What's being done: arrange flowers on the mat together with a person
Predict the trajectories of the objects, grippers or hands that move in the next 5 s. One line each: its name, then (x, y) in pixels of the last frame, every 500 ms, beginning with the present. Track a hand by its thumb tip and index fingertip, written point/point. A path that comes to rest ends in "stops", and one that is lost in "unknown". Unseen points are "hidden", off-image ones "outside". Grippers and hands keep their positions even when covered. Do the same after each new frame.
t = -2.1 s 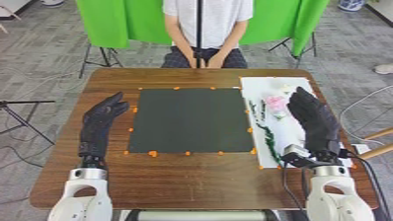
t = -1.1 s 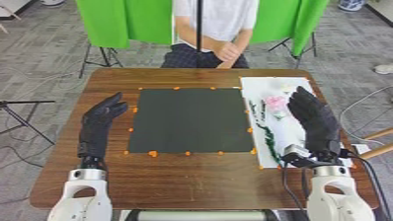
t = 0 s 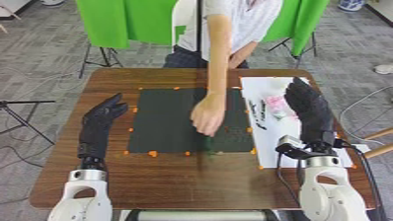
bright green leafy stem: (209, 141) (190, 139) (171, 138) (160, 138) stops
branching green sprig: hidden hidden hidden hidden (322, 146) (322, 146) (322, 146) (322, 146) (324, 146) (326, 146) (315, 131)
right robot hand: (285, 96)/(289, 85) (286, 97)/(290, 85) (287, 98)/(291, 86) (294, 99)/(297, 87) (312, 113)/(320, 102) (322, 135)/(340, 126) (323, 145)/(340, 134) (323, 155)/(341, 143) (325, 158)/(338, 146) (325, 157)/(334, 146) (320, 135)/(329, 134)
human hand (as seen in image) on the left: (205, 131)/(211, 136) (219, 99)/(221, 105) (232, 67)/(232, 74) (227, 54)/(225, 61) (205, 65)/(204, 70) (203, 66)/(202, 70) (201, 66)/(200, 70) stops
human hand (as seen in image) on the right: (226, 65)/(225, 70) (223, 65)/(223, 70) (221, 66)/(220, 70) (213, 65)/(213, 70) (205, 65)/(206, 70) (206, 66)/(207, 71) (208, 67)/(208, 71) stops

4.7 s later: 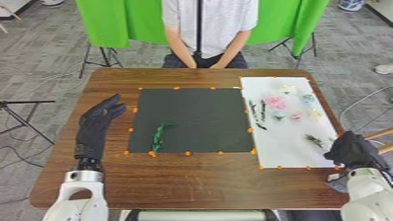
branching green sprig: (325, 146) (308, 122) (267, 113) (225, 104) (203, 115) (189, 134) (186, 148) (186, 151) (186, 150) (185, 145) (186, 140)
right robot hand: (324, 156)/(333, 146) (317, 122)/(325, 126) (273, 116)/(280, 121) (230, 110)/(235, 116) (207, 121)/(212, 126) (196, 129)/(198, 128) (193, 134)/(191, 126) (196, 144)/(184, 132) (200, 159)/(173, 145) (198, 168)/(165, 153) (204, 159)/(173, 142)

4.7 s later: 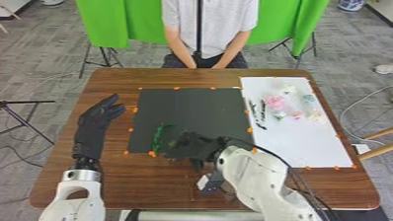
branching green sprig: (184, 143) (187, 138) (190, 133) (191, 132) (185, 135) (179, 138) stops
right robot hand: (197, 169)/(163, 154) (209, 153)/(179, 134) (220, 137)/(195, 113) (220, 142)/(199, 123) (212, 149)/(192, 132) (210, 149)/(187, 131) (219, 143)/(194, 120) (243, 113)/(229, 93) (287, 86)/(294, 76) (312, 108)/(324, 98) (311, 113)/(323, 103)
human hand (as seen in image) on the left: (198, 66)/(198, 71) (198, 66)/(198, 71) (198, 66)/(198, 71) (198, 66)/(198, 71) (198, 66)/(198, 71) (198, 66)/(198, 71) (198, 66)/(198, 71) (198, 66)/(198, 71) (198, 66)/(198, 71) (210, 71)/(209, 77) (241, 85)/(237, 94)

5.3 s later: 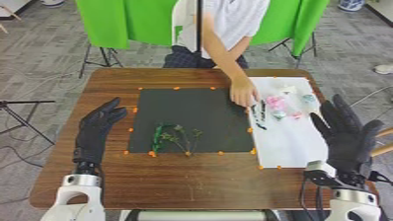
thin dark green stem: (256, 115) (224, 125) (215, 133) stops
thin dark green stem: (263, 110) (236, 126) (225, 132) stops
left robot hand: (127, 110)/(120, 99) (127, 110)/(120, 99) (127, 110)/(119, 99) (126, 110)/(119, 99) (126, 110)/(119, 99) (126, 110)/(119, 99) (126, 110)/(119, 99) (126, 110)/(119, 99) (123, 110)/(116, 99) (118, 110)/(112, 99) (114, 110)/(107, 99)
right robot hand: (311, 114)/(322, 105) (307, 114)/(316, 106) (304, 114)/(313, 106) (306, 114)/(315, 106) (302, 105)/(308, 96) (292, 94)/(298, 84) (280, 103)/(288, 93) (271, 110)/(278, 101) (269, 115)/(275, 105) (270, 118)/(275, 108) (271, 121)/(276, 112)
human hand (as seen in image) on the left: (258, 99)/(251, 107) (227, 118)/(222, 121) (216, 126)/(210, 128) (237, 79)/(235, 84) (230, 55)/(229, 61) (202, 65)/(201, 70) stops
human hand (as seen in image) on the right: (214, 68)/(214, 71) (215, 67)/(216, 71) (216, 67)/(216, 71) (215, 67)/(215, 71) (211, 66)/(212, 71) (206, 66)/(207, 70) stops

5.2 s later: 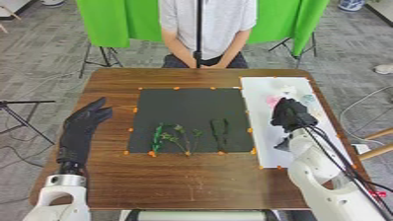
left robot hand: (112, 110)/(105, 99) (103, 115)/(95, 103) (93, 119)/(85, 107) (91, 121)/(82, 109) (94, 120)/(85, 109) (94, 120)/(85, 109) (93, 120)/(84, 108) (92, 120)/(83, 108) (92, 121)/(83, 108) (93, 121)/(84, 109) (95, 121)/(86, 109)
right robot hand: (271, 122)/(276, 113) (219, 121)/(219, 112) (166, 120)/(161, 112) (136, 127)/(128, 120) (144, 130)/(133, 124) (159, 117)/(148, 109) (189, 83)/(179, 64) (218, 48)/(211, 19) (282, 52)/(287, 34) (318, 84)/(329, 75) (313, 112)/(323, 102)
human hand (as seen in image) on the left: (202, 65)/(201, 70) (202, 65)/(201, 70) (202, 65)/(201, 70) (202, 65)/(201, 70) (202, 65)/(201, 70) (202, 65)/(201, 70) (202, 65)/(201, 70) (202, 65)/(201, 70) (202, 65)/(201, 70) (222, 60)/(220, 66) (261, 66)/(259, 73)
human hand (as seen in image) on the right: (206, 66)/(207, 70) (206, 66)/(207, 70) (206, 66)/(207, 70) (206, 66)/(207, 70) (206, 66)/(207, 70) (206, 66)/(207, 70) (206, 66)/(207, 70) (206, 66)/(207, 70) (206, 66)/(207, 70) (211, 66)/(212, 71) (217, 67)/(217, 71)

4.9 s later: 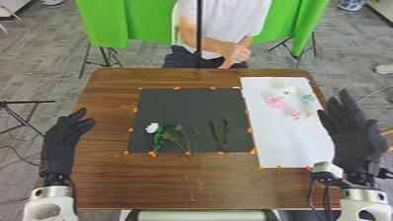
small pink flower: (297, 115) (286, 116) (233, 117) (183, 117) (163, 116) stops
right robot hand: (319, 111)/(329, 101) (296, 111)/(303, 99) (291, 95)/(299, 84) (293, 95)/(302, 84) (294, 96)/(303, 85) (301, 97)/(306, 88) (305, 101)/(314, 92) (305, 107)/(320, 97) (306, 114)/(319, 106) (293, 106)/(304, 98) (273, 87)/(280, 79)
human hand (as seen in image) on the left: (248, 52)/(246, 60) (291, 108)/(286, 114) (237, 115)/(230, 119) (188, 116)/(182, 119) (224, 86)/(219, 91) (227, 64)/(224, 70) (203, 64)/(202, 69) stops
human hand (as seen in image) on the right: (218, 67)/(218, 71) (214, 67)/(215, 71) (212, 67)/(214, 71) (212, 67)/(213, 71) (212, 67)/(213, 71) (208, 65)/(209, 70) (205, 64)/(206, 69) stops

